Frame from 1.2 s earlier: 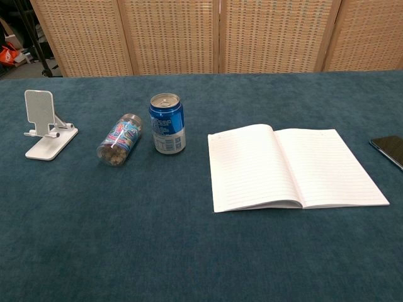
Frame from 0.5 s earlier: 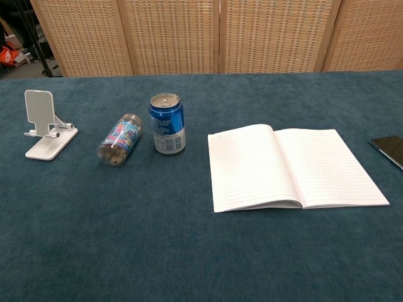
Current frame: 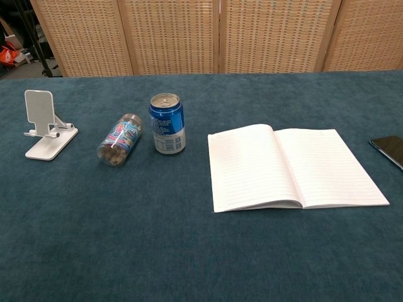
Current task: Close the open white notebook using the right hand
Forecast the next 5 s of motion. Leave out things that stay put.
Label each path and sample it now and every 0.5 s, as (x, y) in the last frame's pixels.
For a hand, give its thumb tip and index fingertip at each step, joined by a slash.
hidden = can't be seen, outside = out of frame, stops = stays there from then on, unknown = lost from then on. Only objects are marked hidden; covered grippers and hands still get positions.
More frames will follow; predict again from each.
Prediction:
white notebook with yellow spine: (290, 167) (290, 167) (290, 167) (290, 167) (290, 167) (290, 167) (290, 167) (290, 167) (290, 167) (290, 167) (296, 157)
right robot hand: outside outside (337, 221)/(304, 128) (311, 226)/(283, 141) (292, 232)/(266, 150) (280, 225)/(256, 147) (274, 214)/(252, 141) (271, 214)/(249, 141) (267, 216)/(247, 145) (265, 213)/(246, 142) (274, 187)/(254, 136)

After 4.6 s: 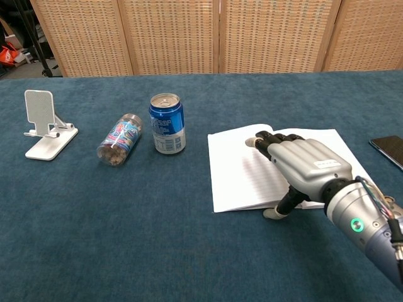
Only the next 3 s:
white notebook with yellow spine: (290, 167) (298, 154) (309, 145) (320, 140) (332, 139) (336, 146) (336, 151)
right robot hand: (265, 213)/(246, 142) (277, 180)/(256, 135) (288, 163)/(270, 121) (305, 154)/(293, 102) (332, 130)/(324, 71) (373, 115)/(364, 50) outside

